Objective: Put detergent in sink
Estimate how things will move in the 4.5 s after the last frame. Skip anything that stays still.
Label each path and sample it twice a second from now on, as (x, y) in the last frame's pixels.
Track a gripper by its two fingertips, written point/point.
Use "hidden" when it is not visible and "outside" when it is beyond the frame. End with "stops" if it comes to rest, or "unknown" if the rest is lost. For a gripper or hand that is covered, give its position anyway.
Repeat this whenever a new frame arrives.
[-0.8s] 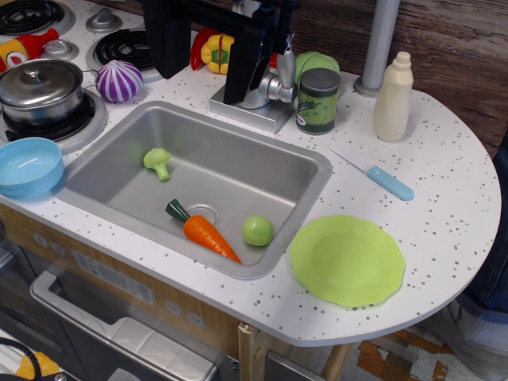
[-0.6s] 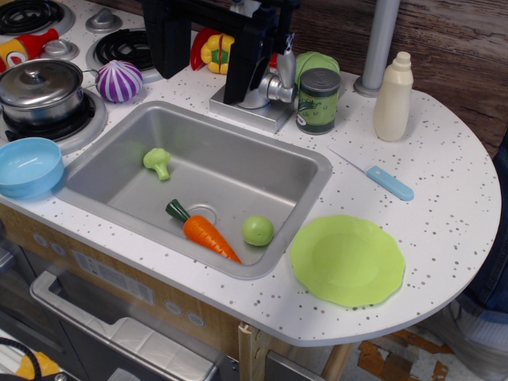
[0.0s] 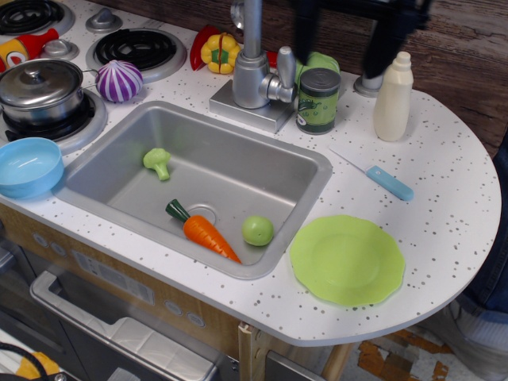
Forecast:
cream detergent bottle: (393, 101) (393, 101) (393, 101) (377, 98) (370, 87) (367, 74) (348, 79) (304, 111) (260, 143) (242, 155)
black robot gripper: (303, 64)/(371, 77) (383, 62)/(437, 64) (390, 63)/(438, 64) (363, 86)/(409, 86) (353, 85)/(397, 85) (351, 74)/(390, 76) (332, 82)/(368, 84) (287, 116)/(323, 119) (243, 149)/(278, 154) (225, 161)/(259, 167)

